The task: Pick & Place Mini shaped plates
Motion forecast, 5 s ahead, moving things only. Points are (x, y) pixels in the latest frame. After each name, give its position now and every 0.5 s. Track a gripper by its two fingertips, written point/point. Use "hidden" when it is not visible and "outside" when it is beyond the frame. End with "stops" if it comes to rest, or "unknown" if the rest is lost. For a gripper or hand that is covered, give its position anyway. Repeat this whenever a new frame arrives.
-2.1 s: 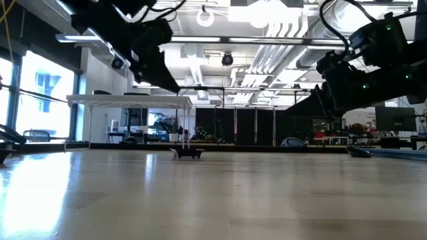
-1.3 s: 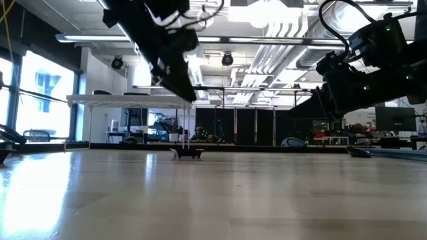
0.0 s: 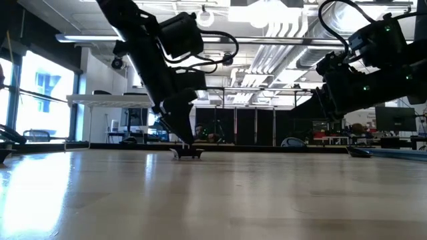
small black square plate: (187, 153) (189, 153) (202, 135) (205, 74) (182, 71) (178, 81) (176, 90) (171, 95) stops
robot's left gripper: (188, 142)/(191, 143) (187, 155)/(189, 157) (202, 136)/(202, 136) (204, 72)/(204, 72) (176, 66)/(176, 66) (173, 81)/(173, 81) (172, 90)/(172, 90) (171, 91)/(170, 93) (175, 86)/(175, 88) (172, 83)/(172, 83) (174, 93)/(174, 93)

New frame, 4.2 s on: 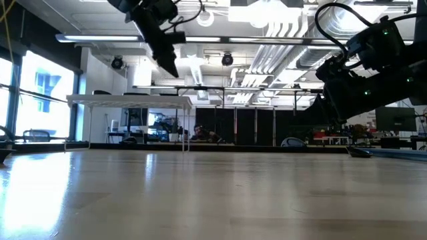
robot's left gripper: (177, 77)/(177, 77) (174, 89)/(174, 89) (177, 93)/(177, 93) (176, 94)/(176, 94) (175, 93)/(175, 93) (176, 99)/(176, 99) (179, 88)/(179, 88) (161, 94)/(161, 94) (164, 97)/(164, 97) (170, 95)/(170, 95) (171, 95)/(171, 95)

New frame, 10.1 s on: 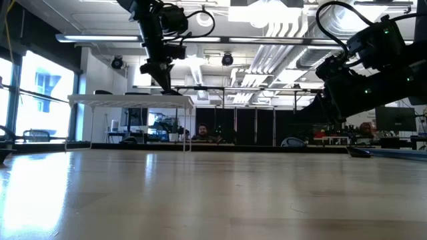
robot's left gripper: (169, 90)/(168, 91) (169, 90)/(169, 90) (168, 89)/(168, 89) (168, 86)/(168, 86) (174, 83)/(174, 83) (174, 83)/(173, 84) (185, 81)/(185, 81) (187, 84)/(187, 84) (188, 92)/(188, 92) (187, 87)/(187, 87) (178, 80)/(181, 80)

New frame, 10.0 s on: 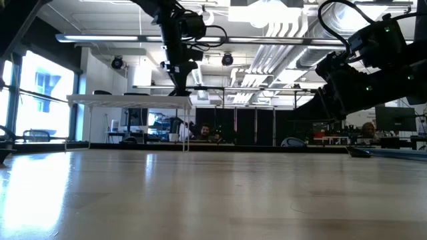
robot's left gripper: (181, 93)/(182, 93) (178, 88)/(180, 89) (179, 86)/(180, 87) (179, 86)/(182, 88) (177, 95)/(179, 97) (176, 96)/(177, 96) (174, 95)/(175, 96) (175, 93)/(176, 95) (195, 71)/(195, 71) (215, 54)/(215, 54) (214, 62)/(214, 62)

